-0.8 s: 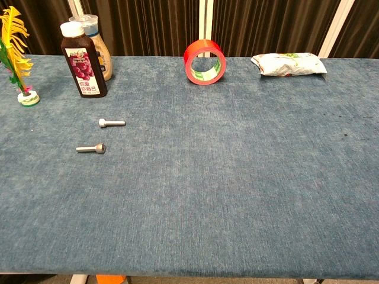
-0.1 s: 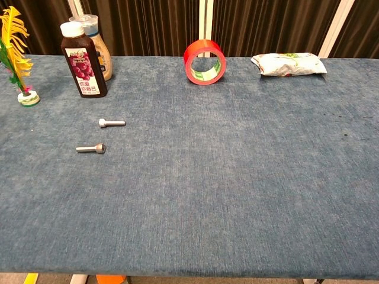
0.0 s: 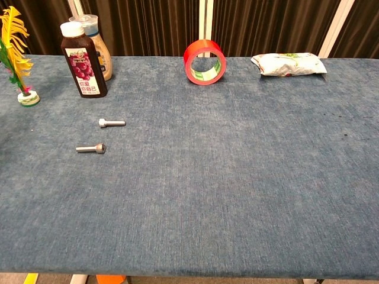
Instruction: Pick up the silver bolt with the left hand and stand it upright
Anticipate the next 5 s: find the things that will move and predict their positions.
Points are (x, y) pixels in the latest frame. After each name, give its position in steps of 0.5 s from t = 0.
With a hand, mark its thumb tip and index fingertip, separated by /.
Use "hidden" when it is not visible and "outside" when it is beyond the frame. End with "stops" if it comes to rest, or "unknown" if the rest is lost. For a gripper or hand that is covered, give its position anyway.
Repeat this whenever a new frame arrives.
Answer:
silver bolt: (111, 123) (111, 123) (111, 123) (111, 123) (111, 125) (112, 125) (120, 122) (137, 120) (143, 119) stops
left robot hand: outside (54, 93)/(75, 72) (113, 118)/(124, 104) (115, 126)/(122, 115) (117, 133)/(124, 125) (120, 131)/(124, 125) (128, 123)/(130, 118) (138, 115)/(140, 109) (141, 113)/(142, 106) (137, 113)/(140, 106) (109, 111)/(111, 88)

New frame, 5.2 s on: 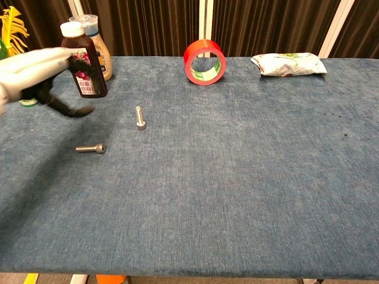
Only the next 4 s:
silver bolt: (92, 149) (92, 149) (92, 149) (92, 149) (79, 138) (70, 137) (63, 136) stops
left robot hand: (92, 109)/(92, 76) (80, 142)/(83, 122) (78, 154)/(82, 144) (81, 153)/(82, 146) (66, 136)/(69, 130) (58, 134)/(62, 128) (52, 132)/(57, 126) (58, 130)/(67, 124) (33, 111)/(53, 86)

